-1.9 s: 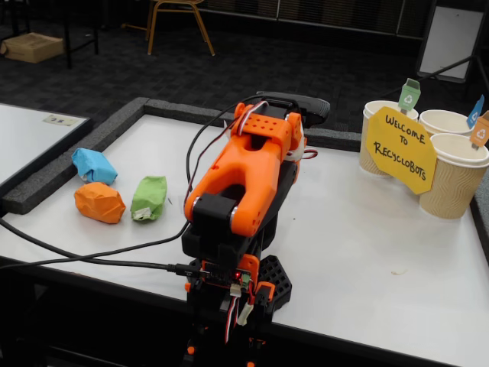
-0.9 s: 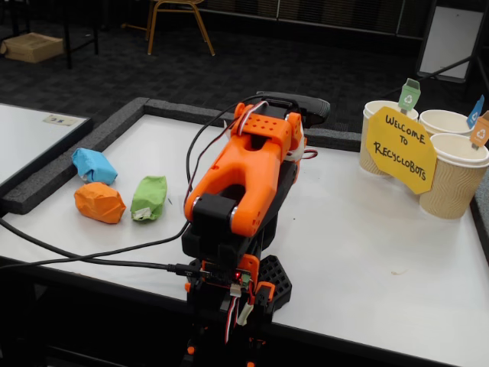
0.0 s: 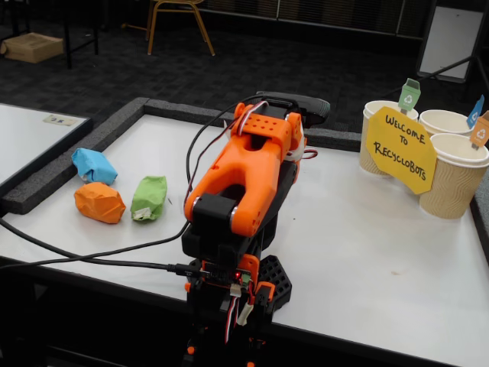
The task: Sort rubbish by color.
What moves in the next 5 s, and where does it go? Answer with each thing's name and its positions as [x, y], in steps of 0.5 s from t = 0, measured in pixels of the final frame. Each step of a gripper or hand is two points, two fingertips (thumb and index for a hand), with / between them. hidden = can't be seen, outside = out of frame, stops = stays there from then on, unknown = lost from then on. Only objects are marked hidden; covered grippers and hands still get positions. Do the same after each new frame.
gripper: [283, 196]/[283, 196] [283, 196]/[283, 196] [282, 196]/[282, 196] [282, 196]/[282, 196] [282, 196]/[282, 196] [282, 196]/[282, 196] [282, 196]/[282, 195] [286, 177]/[287, 172] [275, 133]/[276, 127] [277, 130]/[278, 123] [292, 101]/[294, 96]

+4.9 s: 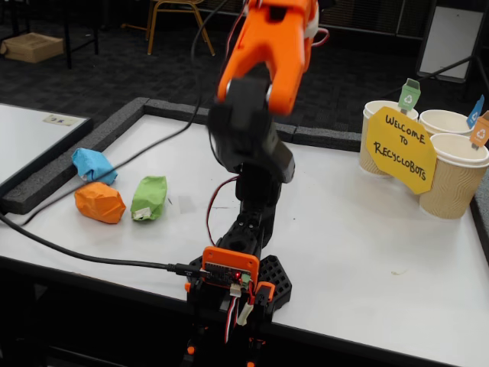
gripper: [290, 101]/[292, 95] [289, 117]/[291, 113] [236, 133]/[235, 128] [199, 142]/[195, 138] [184, 144]/[180, 140] [177, 144]/[173, 140] [158, 168]/[152, 165] [146, 187]/[135, 186] [160, 190]/[147, 192] [154, 183]/[136, 183] [172, 194]/[155, 194]

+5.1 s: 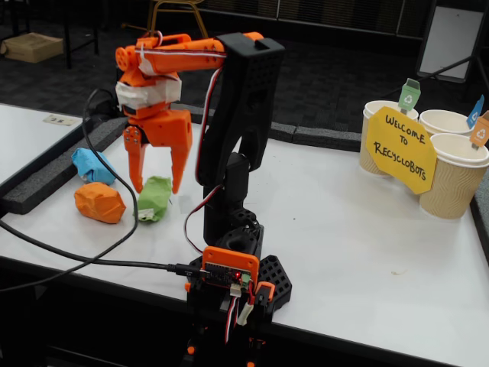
green paper wad: [154, 199] [160, 201] [166, 200] [166, 153] [189, 116] [244, 93] [300, 70] [332, 60] [343, 62] [352, 73] [358, 51]
gripper: [174, 197]/[157, 197] [178, 213]/[163, 213] [175, 213]/[172, 213] [166, 162]/[163, 161] [191, 120]/[189, 118] [268, 90]/[267, 87] [302, 77]/[302, 74] [321, 72]/[321, 68] [333, 75]/[334, 71] [341, 87]/[342, 83] [352, 65]/[353, 62]

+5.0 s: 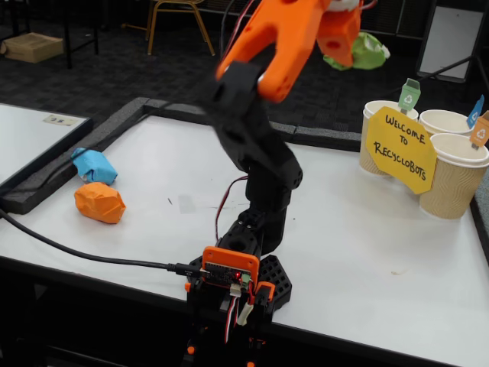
green paper wad: [358, 51] [376, 65] [386, 76] [394, 86] hidden hidden hidden hidden hidden hidden hidden
gripper: [352, 65]/[353, 62] [371, 78]/[372, 75] [383, 92]/[383, 90] [390, 94]/[391, 91] [390, 95]/[393, 86] [389, 88]/[392, 79] [352, 49]/[353, 45] [321, 69]/[321, 68] [291, 97]/[291, 96] [240, 109]/[239, 106] [186, 135]/[184, 133]

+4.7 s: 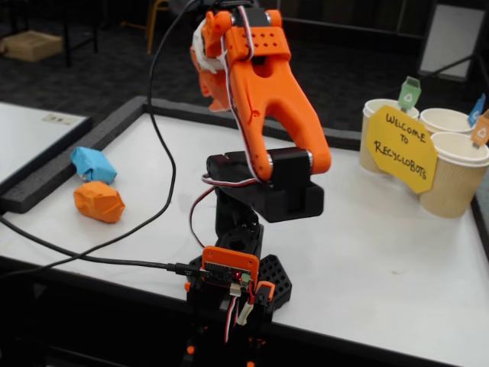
blue paper wad: [94, 166] [94, 166] [94, 166] [94, 166] [95, 167] [99, 167] [111, 160] [132, 140] [168, 96] [222, 92] [329, 77]
gripper: [214, 112]/[213, 109] [174, 162]/[168, 159] [115, 152]/[104, 149] [104, 147]/[91, 145] [117, 164]/[96, 162] [118, 170]/[98, 168] [117, 175]/[111, 174] [140, 157]/[135, 156] [178, 109]/[175, 107] [234, 104]/[231, 100] [320, 97]/[320, 93]

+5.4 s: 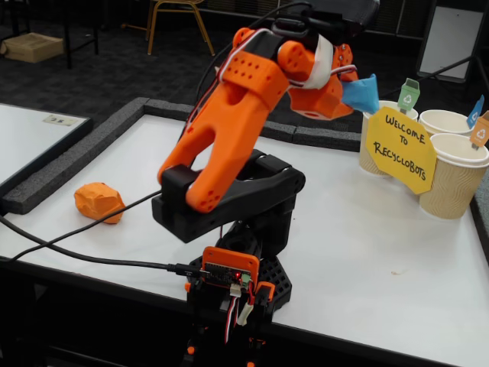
blue paper wad: [359, 94] [364, 90] [400, 97] [444, 89] [456, 89] [463, 80] [455, 98] [452, 109] [448, 119] [445, 125] [445, 125]
human hand: outside outside outside outside [1, 47]/[7, 67] [3, 22]/[9, 72] [3, 50]/[6, 99] outside outside outside outside
gripper: [353, 111]/[354, 106] [358, 108]/[360, 103] [390, 112]/[392, 108] [435, 100]/[437, 96] [447, 103]/[450, 97] [457, 88]/[460, 77] [446, 113]/[451, 99] [441, 104]/[442, 103] [347, 58]/[347, 58] [264, 89]/[264, 88] [175, 107]/[174, 107]

